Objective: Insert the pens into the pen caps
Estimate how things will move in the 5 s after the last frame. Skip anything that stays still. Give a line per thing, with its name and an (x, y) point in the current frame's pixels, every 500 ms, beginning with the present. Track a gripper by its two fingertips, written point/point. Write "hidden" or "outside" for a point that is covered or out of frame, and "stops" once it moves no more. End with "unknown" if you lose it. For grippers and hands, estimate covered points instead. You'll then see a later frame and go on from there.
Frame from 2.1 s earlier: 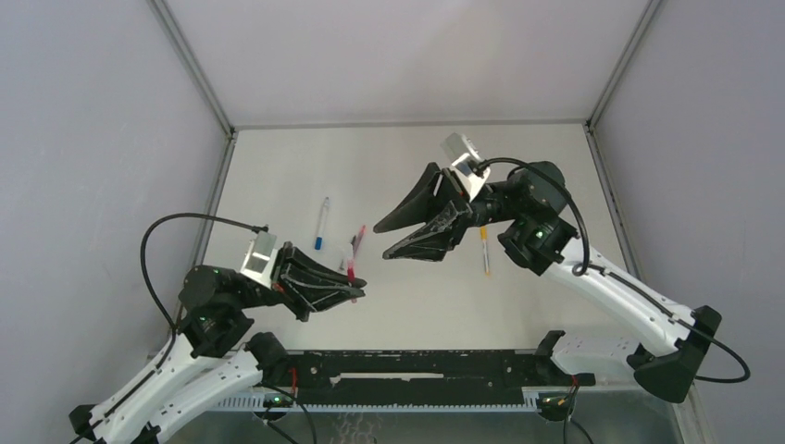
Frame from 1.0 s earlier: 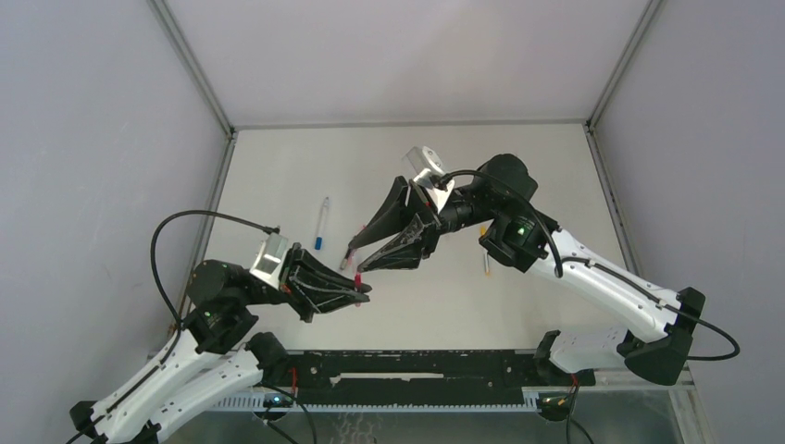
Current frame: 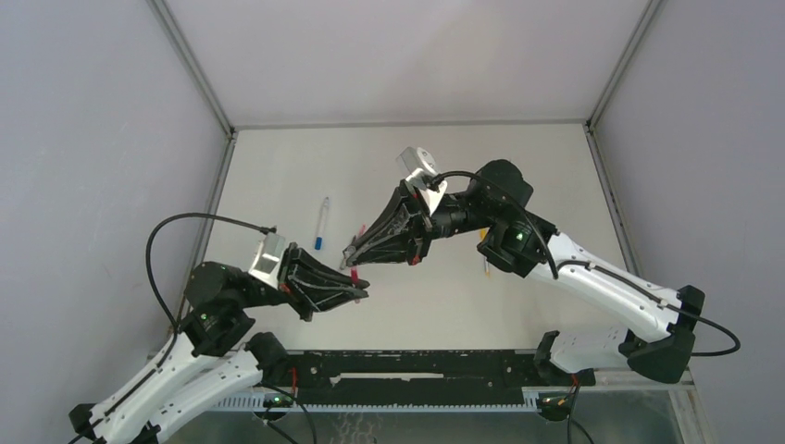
dark pink pen: (355, 282) (348, 262) (349, 270) (349, 280) (355, 269) (353, 254) (350, 253) (351, 255) (352, 252) (414, 229) (461, 256)
clear cap of pink pen: (351, 256) (347, 234) (348, 244) (350, 254) (360, 241) (357, 225) (351, 224) (351, 225) (353, 220) (421, 195) hidden
robot's left gripper: (370, 286)/(370, 286) (359, 261)/(359, 261) (360, 270)/(360, 270) (359, 287)/(359, 287) (365, 273)/(365, 273) (363, 256)/(363, 256) (360, 257)/(360, 257) (362, 259)/(362, 259) (364, 256)/(365, 262) (351, 251)/(363, 274) (338, 256)/(360, 270)
robot's right gripper: (345, 255)/(345, 255) (341, 229)/(341, 229) (343, 245)/(343, 245) (345, 263)/(345, 263) (367, 243)/(367, 243) (360, 261)/(365, 251) (357, 249)/(363, 235) (344, 250)/(349, 238) (344, 247)/(344, 247) (411, 219)/(411, 219) (465, 253)/(465, 253)

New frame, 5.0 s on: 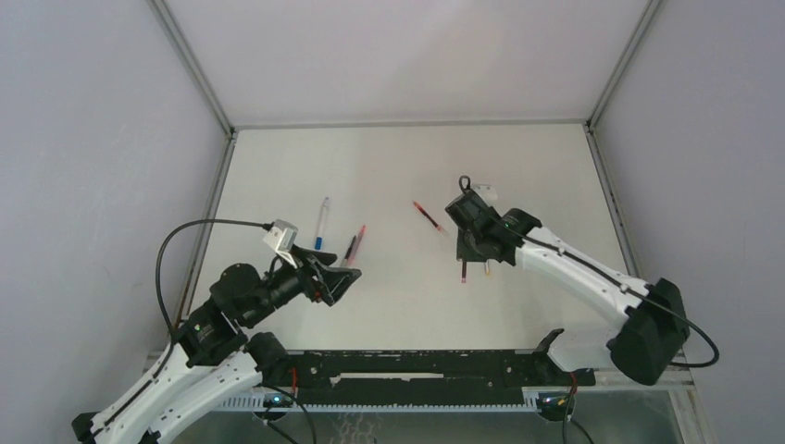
robot's right gripper: (467, 253)/(467, 253) (471, 260)/(471, 260) (472, 255)/(472, 255) (473, 255)/(476, 255) (467, 236)/(475, 235) (428, 213)/(438, 210) (423, 220)/(431, 216) (427, 220)/(434, 215) (431, 222)/(437, 218) stops

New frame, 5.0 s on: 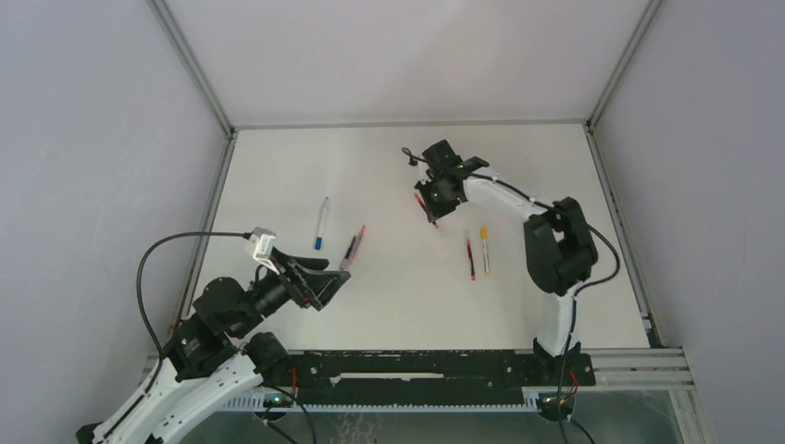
orange-red pen: (426, 210) (390, 227) (360, 240) (350, 242) (344, 250) (345, 250) (347, 252) (342, 254) (336, 253) (325, 245) (310, 233)
clear cap of orange-red pen: (438, 228) (401, 256) (368, 279) (358, 282) (352, 290) (352, 290) (354, 292) (350, 293) (346, 293) (337, 285) (323, 271)
robot's left gripper: (329, 261)/(349, 271) (330, 246)/(349, 254) (341, 241)/(353, 253) (347, 241)/(353, 252) (349, 241)/(351, 249) (355, 247)/(356, 251) (357, 251)/(357, 251) (352, 252)/(352, 252) (347, 250)/(347, 250) (344, 250)/(344, 250) (320, 230)/(320, 230)
robot's right gripper: (433, 218)/(433, 218) (398, 234)/(398, 234) (362, 255)/(362, 254) (353, 254)/(353, 254) (345, 265)/(345, 265) (347, 263)/(347, 262) (349, 266)/(352, 262) (347, 279)/(353, 269) (340, 293)/(345, 285) (340, 292)/(345, 284) (346, 280)/(358, 269)

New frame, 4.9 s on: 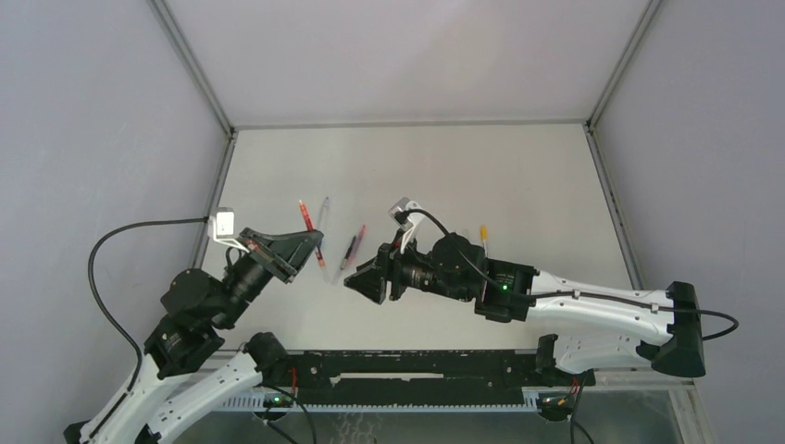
orange-red pen: (312, 233) (301, 232) (291, 232) (290, 232) (288, 232) (288, 239) (291, 244) (288, 240) (279, 224) (324, 248) (369, 273)
clear cap of orange-red pen: (324, 271) (313, 269) (306, 266) (304, 265) (303, 265) (302, 272) (306, 294) (312, 321) hidden (418, 241) (445, 215)
robot's left gripper: (321, 231)/(321, 231) (308, 230)/(308, 230) (297, 229)/(297, 229) (296, 229)/(296, 229) (294, 229)/(294, 229) (291, 232)/(291, 232) (304, 250)/(304, 250) (290, 232)/(290, 232) (285, 220)/(285, 220) (335, 251)/(335, 251) (377, 278)/(377, 278)
robot's right gripper: (346, 281)/(358, 270) (324, 269)/(337, 259) (304, 267)/(317, 258) (298, 265)/(307, 258) (300, 265)/(306, 261) (301, 269)/(301, 269) (310, 293)/(310, 293) (322, 348)/(322, 348) (354, 326)/(354, 326) (425, 243)/(425, 243) (449, 210)/(449, 210)

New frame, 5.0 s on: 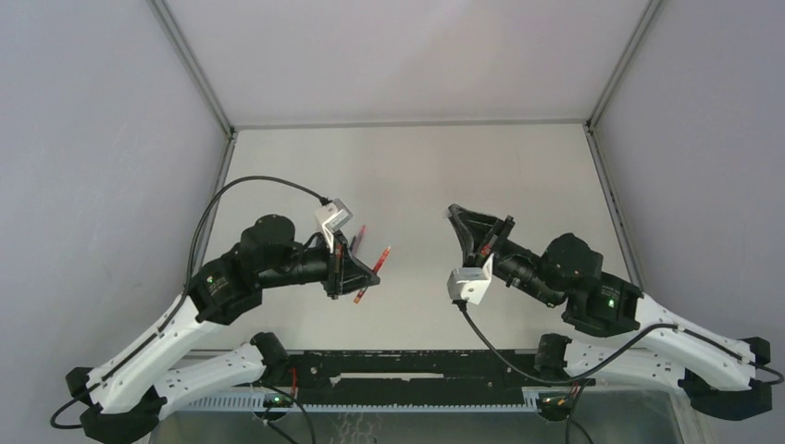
orange-red pen: (373, 275) (382, 275) (389, 277) (391, 280) (392, 280) (392, 280) (392, 279) (392, 275) (390, 272) (387, 284) (385, 291)
clear cap of orange-red pen: (448, 212) (442, 217) (437, 223) (432, 230) (426, 235) (420, 239) (418, 240) (413, 244) (409, 242) (405, 253) (404, 260)
robot's left gripper: (378, 278)/(378, 278) (389, 279)/(389, 279) (394, 285)/(394, 285) (397, 285)/(397, 285) (398, 285)/(398, 285) (398, 285)/(398, 285) (397, 282)/(397, 282) (398, 280)/(398, 280) (396, 276)/(396, 276) (394, 286)/(394, 286) (394, 291)/(394, 291)
robot's right gripper: (450, 208)/(450, 208) (452, 211)/(452, 211) (438, 217)/(438, 217) (429, 230)/(429, 230) (422, 231)/(422, 231) (419, 236)/(419, 236) (417, 240)/(417, 240) (410, 244)/(410, 244) (405, 242)/(405, 242) (402, 255)/(402, 255) (400, 261)/(400, 261)

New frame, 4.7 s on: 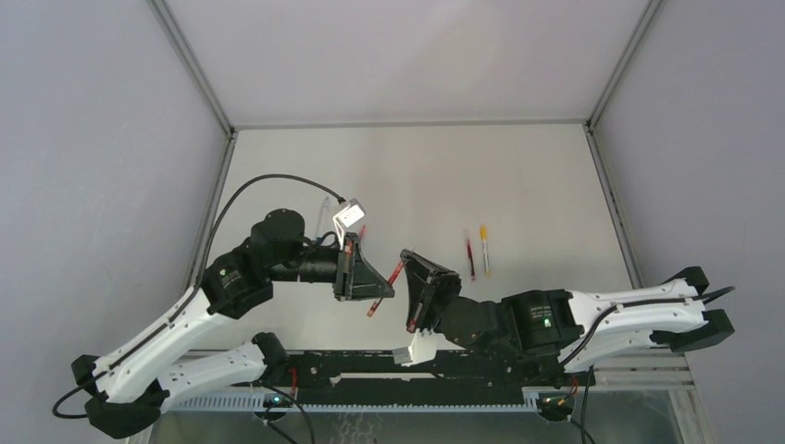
orange-red pen: (386, 287) (383, 296) (381, 301) (382, 299) (390, 270) (372, 251) (352, 240) (351, 237) (355, 239) (358, 248) (359, 262)
clear cap of orange-red pen: (405, 255) (403, 264) (401, 270) (401, 267) (405, 237) (379, 217) (351, 206) (349, 204) (354, 205) (358, 214) (360, 228)
robot's left gripper: (393, 289)/(393, 289) (393, 296)/(393, 296) (388, 305)/(388, 305) (391, 299)/(391, 299) (398, 273)/(398, 273) (383, 253)/(383, 253) (360, 239)/(360, 239) (362, 235)/(362, 235) (364, 239)/(364, 239) (366, 242)/(366, 242) (369, 255)/(369, 255)
robot's right gripper: (401, 258)/(401, 258) (398, 267)/(398, 267) (394, 279)/(394, 279) (397, 270)/(396, 270) (394, 277)/(385, 278) (416, 253)/(416, 243) (405, 205)/(414, 196) (350, 204)/(358, 198) (349, 208)/(359, 202) (352, 206)/(353, 205) (354, 223)/(354, 223)

